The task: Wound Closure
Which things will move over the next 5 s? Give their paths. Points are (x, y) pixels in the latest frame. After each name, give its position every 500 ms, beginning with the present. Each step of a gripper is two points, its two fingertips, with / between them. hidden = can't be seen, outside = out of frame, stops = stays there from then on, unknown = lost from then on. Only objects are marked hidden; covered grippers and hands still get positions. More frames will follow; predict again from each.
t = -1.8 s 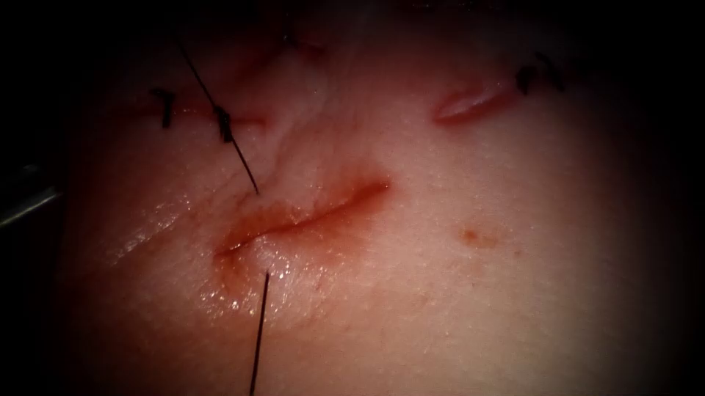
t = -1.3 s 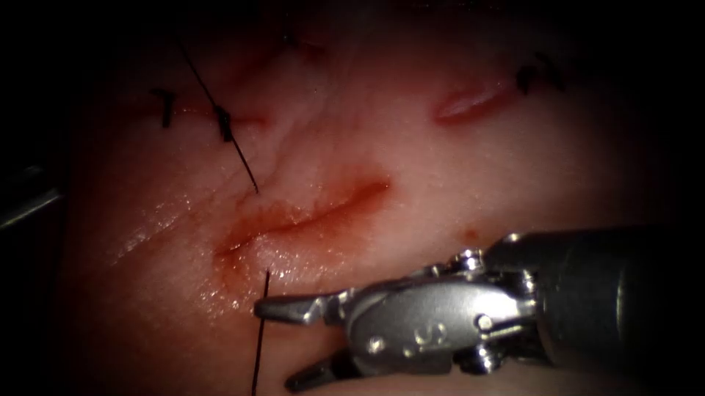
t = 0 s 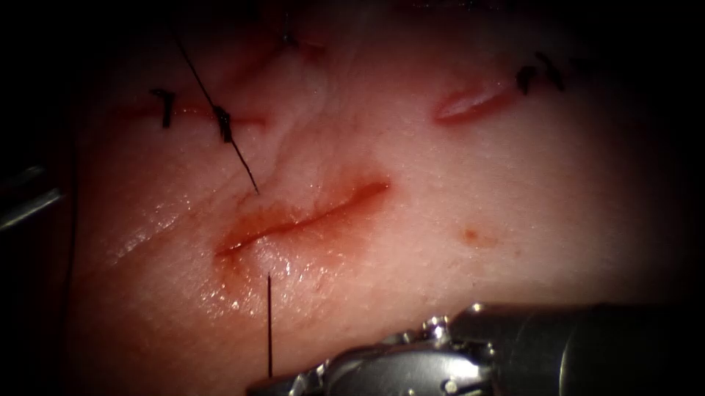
left gripper: (41, 169)/(60, 195) (46, 172)/(66, 196) (54, 174)/(72, 197) stops
right gripper: (247, 390)/(253, 395) (275, 395)/(299, 395) (242, 303)/(273, 353) (242, 278)/(258, 313) (251, 321)/(257, 337) (253, 364)/(269, 370) (228, 386)/(264, 395) (243, 252)/(279, 311) (251, 307)/(258, 319) outside (259, 395)/(297, 395)

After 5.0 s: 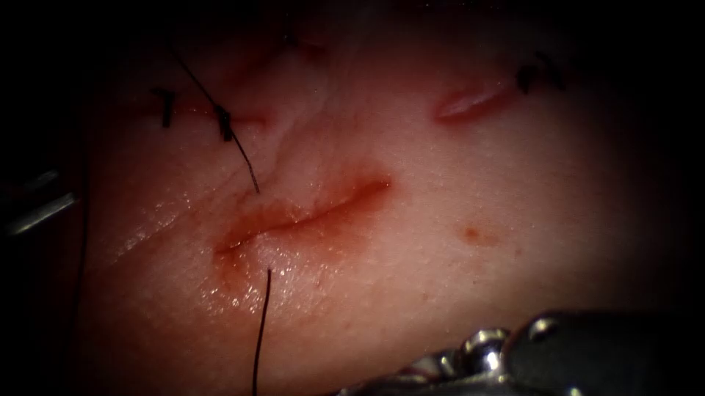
black suture thread: (258, 194) (258, 194) (259, 197) (264, 231) (270, 275) (270, 275) (270, 275) (270, 275) (270, 273) stops
right gripper: (259, 395)/(297, 395) (241, 256)/(280, 317) (268, 316)/(283, 341) outside outside (301, 232)/(315, 316) (272, 121)/(241, 180) (261, 131)/(234, 171) (245, 135)/(227, 163) (228, 140)/(219, 154) (223, 131)/(217, 141)

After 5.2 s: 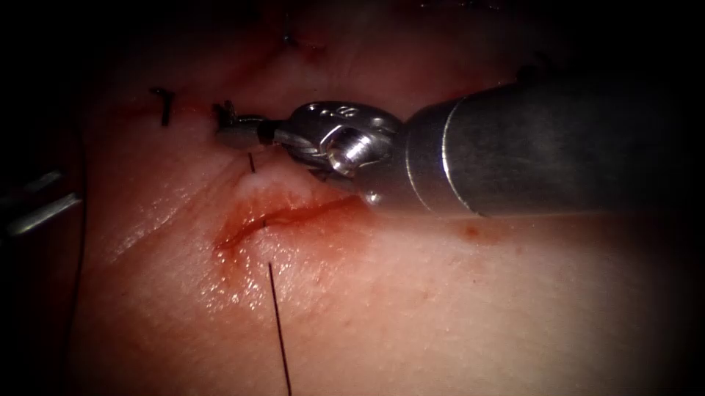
curved suture needle: hidden hidden hidden (68, 152) (113, 125) (154, 139) stops
left gripper: (61, 176)/(78, 199) (62, 176)/(79, 199) (75, 177)/(93, 200) (118, 164)/(128, 184) (146, 132)/(162, 165) (123, 126)/(162, 217) (134, 207)/(171, 302) (268, 289)/(285, 373) (313, 327)/(319, 393) (320, 328)/(322, 372) (321, 318)/(323, 336)
right gripper: (224, 123)/(217, 135) (219, 106)/(213, 117) (230, 80)/(204, 134) (355, 81)/(341, 151) (404, 88)/(393, 161) (406, 102)/(395, 175) (409, 114)/(397, 189) (412, 121)/(400, 198) (419, 125)/(407, 202) (407, 154)/(403, 232) (384, 195)/(393, 274)

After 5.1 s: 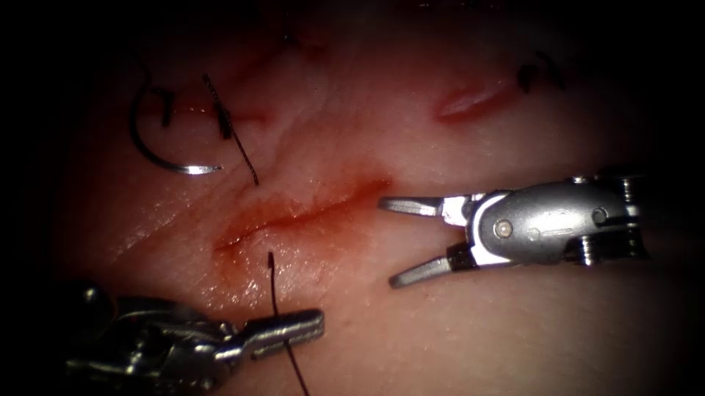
black suture thread: (271, 255) (260, 243) (251, 240) (257, 233) (275, 221) (283, 213) (270, 214) (245, 219) (207, 220) (214, 203) (214, 201)
left gripper: (322, 316)/(323, 329) (299, 274)/(301, 289) (284, 258)/(286, 272) (261, 230)/(276, 319) (303, 266)/(315, 365) (334, 320)/(329, 392) (325, 325)/(323, 365) (272, 308)/(274, 322) (106, 260)/(110, 273) (106, 241)/(110, 254) (117, 217)/(122, 230)
right gripper: (379, 204)/(391, 283) (256, 188)/(273, 270) (209, 216)/(214, 244) (226, 195)/(227, 210) (252, 152)/(254, 165) (267, 125)/(267, 137) (270, 127)/(270, 139) (276, 147)/(276, 159) (303, 193)/(305, 219) (314, 161)/(324, 236) (259, 169)/(266, 213)

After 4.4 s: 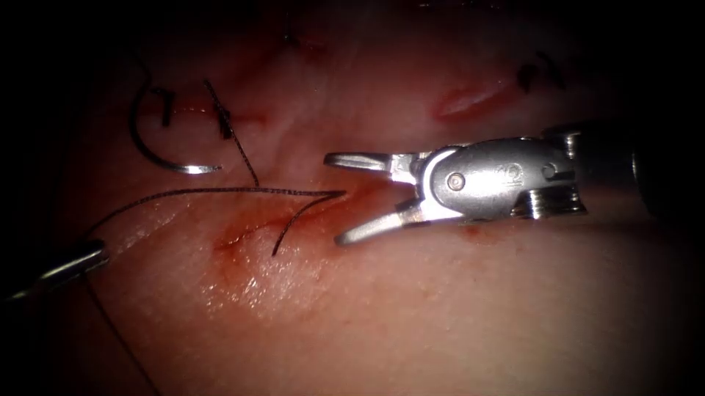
black suture thread: (214, 204) (214, 201) (214, 198) (223, 202) (236, 209) (241, 208) (226, 206) (210, 204) (208, 198) (235, 204) (237, 217)
left gripper: (104, 246)/(108, 259) (115, 222)/(119, 234) (127, 197)/(131, 210) (168, 197)/(172, 209) (216, 218)/(219, 231) (234, 221)/(235, 235) (214, 172)/(216, 186) (195, 122)/(197, 137) (213, 100)/(214, 113) (231, 113)/(232, 128) (227, 160)/(228, 173)
right gripper: (325, 160)/(336, 241) (270, 168)/(277, 217) (216, 175)/(219, 194) (194, 179)/(195, 190) (184, 153)/(184, 187) (186, 140)/(187, 208) (188, 163)/(195, 231) (189, 186)/(203, 253) (183, 223)/(210, 287) (184, 213)/(215, 280) (197, 189)/(225, 260)

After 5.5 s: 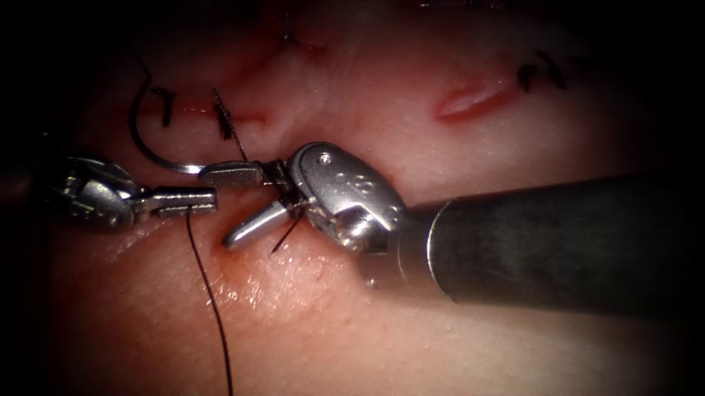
black suture thread: (236, 221) (246, 222) (257, 222) (265, 219) (270, 213) (274, 217) (268, 215) (261, 221) (253, 226) (243, 210) (226, 171)
left gripper: (216, 194)/(217, 207) (233, 213)/(234, 225) (243, 217)/(246, 231) (246, 195)/(252, 210) (251, 164)/(256, 179) (254, 168)/(259, 181) (245, 184)/(249, 198) (225, 188)/(230, 203) (204, 172)/(208, 186) (187, 111)/(191, 126) (156, 14)/(161, 30)
right gripper: (199, 174)/(225, 244) (205, 158)/(214, 223) (214, 140)/(204, 191) (225, 117)/(203, 155) (243, 95)/(214, 132) (243, 96)/(209, 137) (228, 88)/(220, 97) (223, 122)/(216, 131) (232, 172)/(224, 183) (250, 195)/(242, 206) (254, 201)/(246, 212)

